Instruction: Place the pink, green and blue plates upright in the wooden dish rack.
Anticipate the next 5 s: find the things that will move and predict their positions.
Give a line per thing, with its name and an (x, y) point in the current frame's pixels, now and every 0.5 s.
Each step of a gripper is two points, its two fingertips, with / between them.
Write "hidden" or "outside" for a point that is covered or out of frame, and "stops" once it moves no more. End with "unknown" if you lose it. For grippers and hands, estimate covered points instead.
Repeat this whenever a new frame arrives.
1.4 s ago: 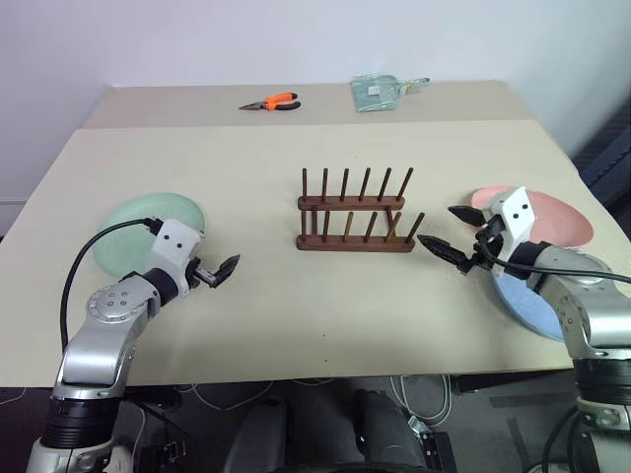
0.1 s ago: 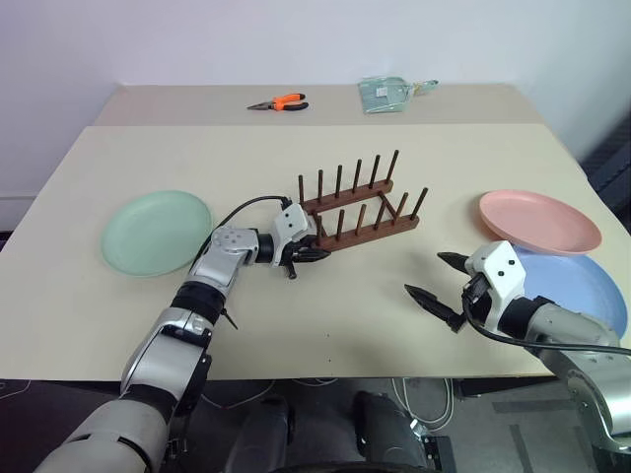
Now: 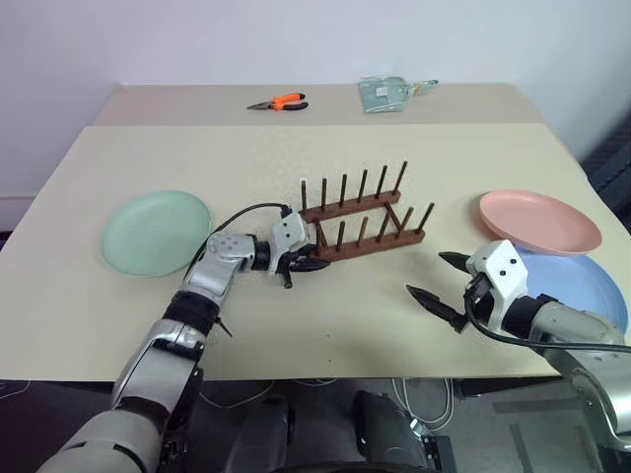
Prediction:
pink plate: (539, 222) (539, 222) (539, 223) (540, 224) (541, 223) (541, 178) (497, 87) (449, 148) (427, 175) (427, 181) (428, 181)
green plate: (157, 233) (159, 232) (161, 232) (162, 232) (162, 232) (162, 232) (162, 232) (162, 232) (154, 235) (154, 234) (187, 214)
left gripper: (319, 247)/(330, 264) (322, 251)/(331, 264) (325, 256)/(332, 265) (324, 257)/(329, 265) (328, 276)/(333, 284) (339, 266)/(344, 273) (335, 260)/(340, 267) (334, 260)/(338, 267) (213, 199)/(245, 199) (133, 234)/(144, 238) (140, 229)/(145, 234)
right gripper: (438, 253)/(406, 285) (429, 252)/(407, 275) (420, 250)/(407, 264) (435, 240)/(428, 249) (538, 217)/(534, 228) (532, 205)/(528, 213) (486, 120)/(481, 125) (448, 157)/(442, 163) (491, 83)/(443, 117) (357, 176)/(336, 232) (319, 194)/(308, 252)

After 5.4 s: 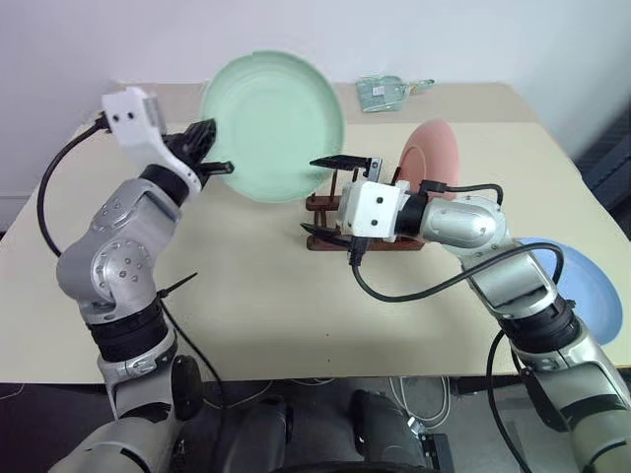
green plate: (272, 127) (313, 129) (354, 131) (386, 134) (382, 151) (378, 169) (375, 179) (374, 179) (373, 179) stops
blue plate: (559, 291) (557, 290) (555, 290) (553, 290) (554, 290) (555, 290) (557, 278) (564, 217) (570, 157) (485, 92) (336, 88)
left gripper: (212, 119)/(216, 126) (242, 164)/(251, 176) (271, 208)/(287, 227) (300, 248)/(318, 272) (302, 251)/(320, 276) (304, 254)/(322, 280) (306, 256)/(324, 282) (311, 257)/(328, 284) (316, 259)/(333, 286) (297, 254)/(314, 278) (257, 247)/(276, 268)
right gripper: (310, 163)/(300, 225) (338, 153)/(328, 195) (366, 144)/(356, 165) (387, 139)/(378, 143) (384, 146)/(373, 150) (381, 153)/(369, 158) (413, 140)/(390, 150) (463, 135)/(445, 143) (512, 129)/(501, 136) (476, 76)/(468, 79) (352, 36)/(344, 37)

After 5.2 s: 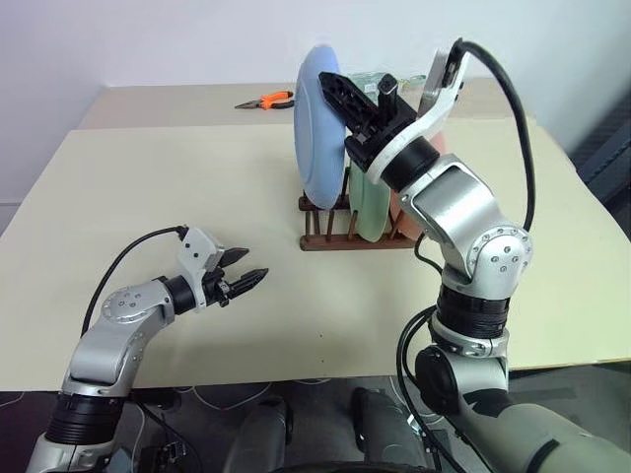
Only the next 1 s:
pink plate: (418, 179) (421, 178) (432, 182)
green plate: (369, 180) (372, 179) (382, 182)
blue plate: (320, 127) (322, 180) (331, 181)
left gripper: (249, 249)/(269, 269) (253, 250)/(273, 269) (243, 236)/(265, 254)
right gripper: (326, 72)/(318, 75) (333, 98)/(319, 100) (514, 146)/(482, 165)

